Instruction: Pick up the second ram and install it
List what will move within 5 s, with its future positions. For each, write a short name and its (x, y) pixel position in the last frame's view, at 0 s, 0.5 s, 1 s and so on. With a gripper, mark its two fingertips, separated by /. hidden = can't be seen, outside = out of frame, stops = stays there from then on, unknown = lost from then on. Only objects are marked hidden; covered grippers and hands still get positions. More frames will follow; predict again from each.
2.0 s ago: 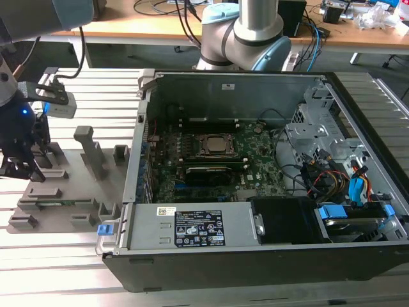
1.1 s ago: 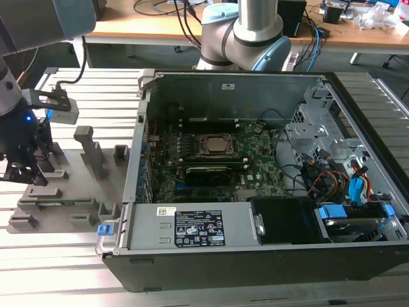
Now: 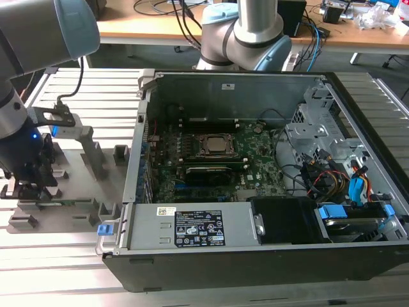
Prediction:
green RAM stick: (56, 203) (56, 203) (56, 203) (56, 203) (56, 202) (55, 201) (54, 200) (53, 198) (52, 196) (51, 194) (50, 192)
black robot gripper: (48, 198)/(54, 184) (53, 203)/(58, 190) (56, 207)/(60, 195) (57, 209)/(61, 197) (57, 205)/(59, 199) (57, 203)/(59, 199) (57, 201)/(58, 197) (55, 200)/(57, 196) (54, 198)/(56, 194) (53, 195)/(54, 191) (52, 193)/(53, 189)

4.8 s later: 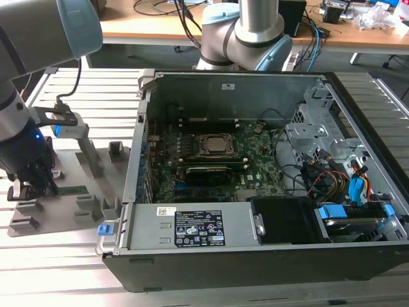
green RAM stick: (50, 193) (49, 191) (48, 189) (47, 188) (46, 186) (44, 184) (43, 182) (41, 180) (40, 178) (38, 175) (36, 173)
black robot gripper: (52, 194)/(54, 190) (51, 192)/(52, 188) (50, 190)/(51, 187) (49, 189)/(50, 185) (47, 187)/(49, 184) (45, 185)/(47, 182) (44, 184)/(45, 180) (43, 182)/(44, 178) (41, 180)/(42, 176) (39, 177)/(40, 173) (37, 175)/(38, 171)

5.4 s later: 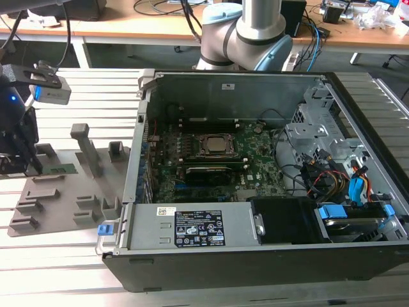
green RAM stick: (35, 171) (33, 169) (31, 167) (29, 164) (26, 160) (22, 155) (18, 150) (14, 145) (10, 140) (7, 135) (3, 128)
black robot gripper: (35, 173)/(36, 169) (33, 171)/(35, 167) (31, 168)/(33, 165) (29, 166)/(31, 162) (26, 161)/(28, 157) (22, 156)/(24, 152) (18, 151)/(20, 147) (14, 146)/(16, 142) (11, 141)/(13, 137) (7, 135)/(9, 131) (3, 129)/(5, 125)

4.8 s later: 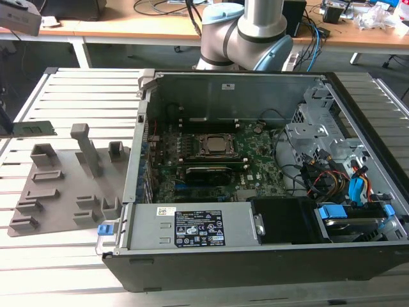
green RAM stick: (4, 130) (1, 125) (3, 123) (9, 122) (30, 122) (50, 122) (71, 122) (90, 122) (108, 122) (127, 122) (148, 121)
black robot gripper: (4, 131)/(6, 127) (1, 126)/(3, 122) (4, 123)/(6, 120) (10, 122)/(11, 118) (31, 122)/(32, 118) (52, 123)/(53, 119) (73, 123)/(74, 119) (93, 123)/(94, 119) (111, 123)/(112, 119) (128, 123)/(129, 119) (150, 122)/(151, 119)

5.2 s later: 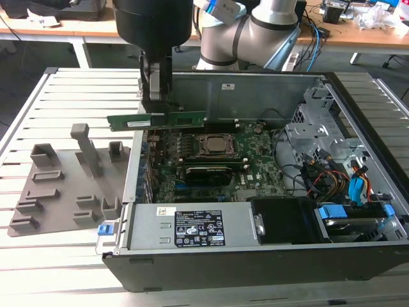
green RAM stick: (157, 121) (166, 121) (181, 121) (199, 121) (207, 118) (215, 116) (223, 113) (230, 111) (233, 112) (236, 111) (237, 112)
black robot gripper: (158, 122)/(159, 118) (168, 122)/(169, 118) (184, 121)/(184, 117) (203, 121)/(203, 117) (211, 118)/(211, 115) (219, 116)/(219, 112) (227, 113)/(227, 110) (234, 111)/(234, 108) (237, 112)/(236, 109) (240, 111)/(239, 108) (241, 112)/(240, 108)

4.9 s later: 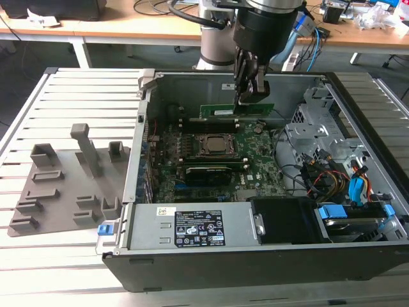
green RAM stick: (237, 111) (237, 113) (237, 115) (237, 115) (237, 116) (237, 116) (237, 117) (236, 119) (236, 121) (235, 122) (235, 124)
black robot gripper: (241, 111)/(240, 108) (241, 113)/(240, 110) (241, 115)/(240, 111) (241, 115)/(240, 112) (241, 116)/(240, 112) (241, 116)/(240, 113) (241, 117)/(240, 114) (240, 119)/(239, 116) (240, 121)/(239, 117) (239, 122)/(238, 119) (238, 124)/(238, 121)

